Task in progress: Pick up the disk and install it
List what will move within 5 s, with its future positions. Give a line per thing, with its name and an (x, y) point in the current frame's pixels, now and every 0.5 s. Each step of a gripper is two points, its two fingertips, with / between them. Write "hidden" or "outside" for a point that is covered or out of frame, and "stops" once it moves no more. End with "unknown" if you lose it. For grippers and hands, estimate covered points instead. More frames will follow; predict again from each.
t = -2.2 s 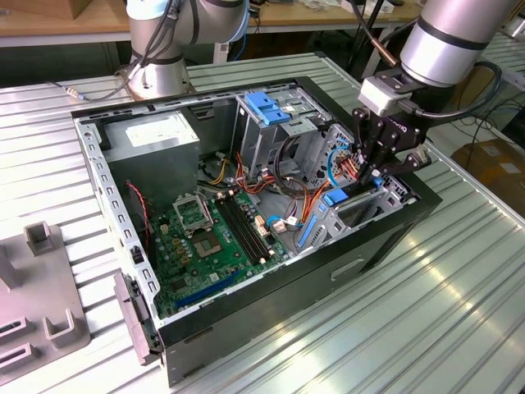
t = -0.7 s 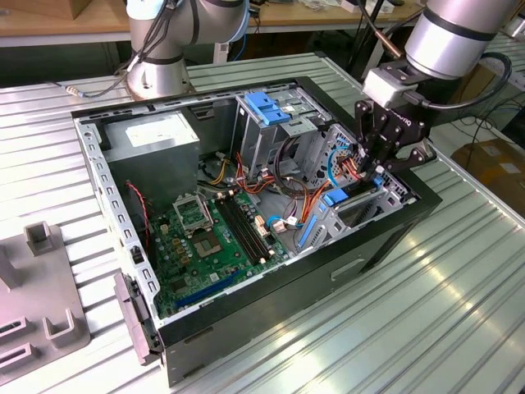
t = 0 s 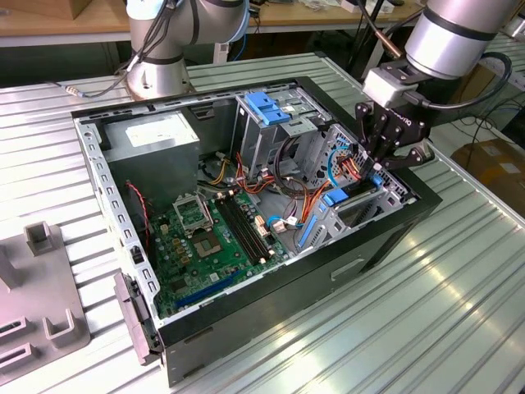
gripper: (368, 172)/(368, 172) (368, 172)/(368, 172) (368, 172)/(368, 172) (369, 170)/(369, 170) (372, 164)/(372, 164) (377, 155)/(377, 155) (376, 154)/(376, 154) (369, 150)/(370, 151) (364, 142)/(364, 142) (360, 140)/(360, 140) (357, 138)/(357, 138)

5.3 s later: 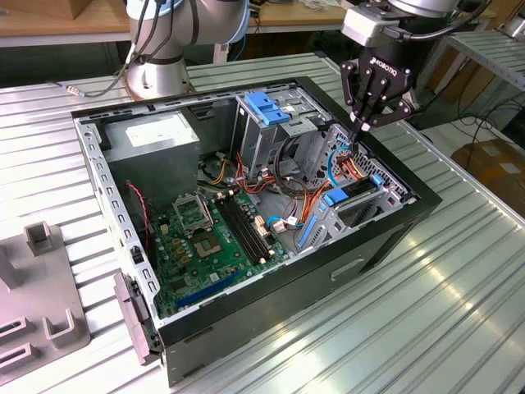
blue SATA data cable plug: (353, 149) (353, 149) (353, 149) (353, 149) (352, 149) (351, 150) (350, 151) (349, 152) (353, 157) (356, 163) (357, 168)
gripper: (357, 138)/(357, 139) (358, 140)/(358, 140) (352, 136)/(362, 144) (353, 140)/(363, 146) (353, 141)/(363, 147) (353, 143)/(361, 147) (355, 146)/(358, 148) (352, 145)/(354, 147) (356, 151)/(359, 153) (359, 156)/(362, 158) (360, 162)/(363, 164)

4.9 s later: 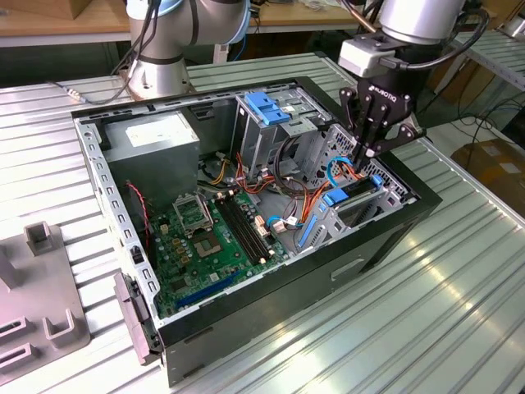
blue SATA data cable plug: (357, 167) (357, 168) (357, 168) (357, 168) (357, 168) (357, 168) (355, 171) (355, 174) (356, 176) stops
gripper: (360, 161)/(363, 164) (361, 162)/(364, 164) (361, 162)/(364, 164) (361, 162)/(364, 164) (361, 162)/(364, 164) (360, 161)/(363, 163) (360, 163)/(363, 165) (360, 166)/(362, 169) (360, 169)/(363, 171) (361, 172)/(364, 175) (361, 173)/(363, 175)

